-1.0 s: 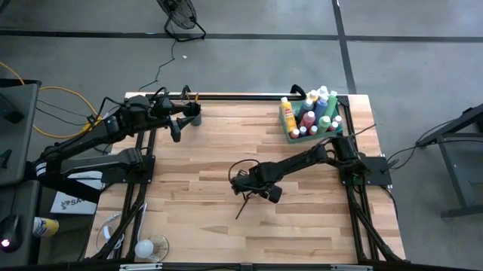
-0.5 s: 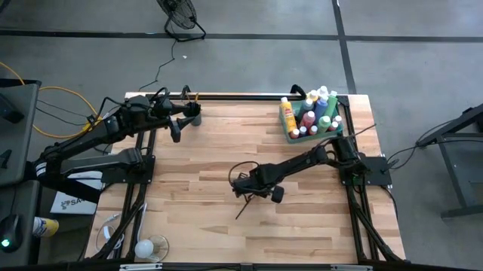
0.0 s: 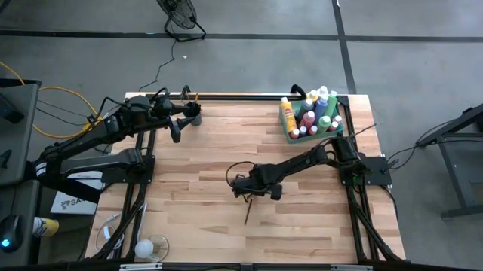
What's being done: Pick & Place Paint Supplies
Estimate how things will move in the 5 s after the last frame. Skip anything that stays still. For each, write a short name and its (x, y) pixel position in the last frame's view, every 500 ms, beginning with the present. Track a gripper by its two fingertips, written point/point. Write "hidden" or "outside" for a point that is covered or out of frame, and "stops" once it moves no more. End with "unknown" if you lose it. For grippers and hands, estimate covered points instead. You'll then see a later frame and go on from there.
thin dark paintbrush: (250, 208) (243, 170) (235, 124) (229, 115) (228, 114) (225, 110) (220, 104) hidden hidden hidden hidden
robot's left gripper: (189, 107)/(194, 116) (193, 110)/(197, 119) (214, 111)/(214, 120) (226, 103)/(225, 114) (229, 101)/(229, 110) (229, 104)/(229, 104) (224, 97)/(225, 97) (195, 83)/(196, 83) (188, 90)/(188, 90) (185, 94)/(192, 96) (191, 92)/(202, 97)
robot's right gripper: (253, 187)/(253, 187) (246, 151)/(246, 151) (233, 105)/(233, 105) (225, 100)/(225, 100) (223, 97)/(223, 97) (223, 97)/(224, 96) (230, 97)/(233, 89) (235, 98)/(240, 88) (235, 98)/(240, 88) (235, 99)/(241, 89) (252, 100)/(260, 88)

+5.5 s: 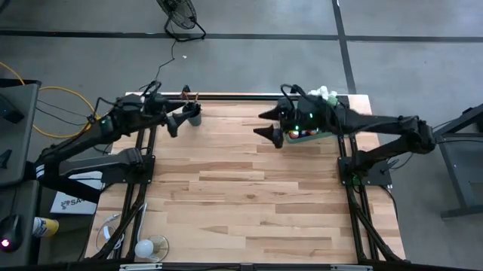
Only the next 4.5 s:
robot's left gripper: (186, 101)/(192, 110) (175, 116)/(178, 126) (177, 133)/(177, 144) (177, 130)/(178, 141) (177, 131)/(178, 140) (183, 135)/(182, 147) (191, 139)/(190, 150) (193, 147)/(192, 159) stops
robot's right gripper: (254, 129)/(259, 116) (271, 136)/(278, 135) (281, 150)/(282, 144) (296, 150)/(294, 140) (307, 151)/(305, 141) (305, 154)/(303, 143) (305, 152)/(303, 141) (303, 148)/(304, 138) stops

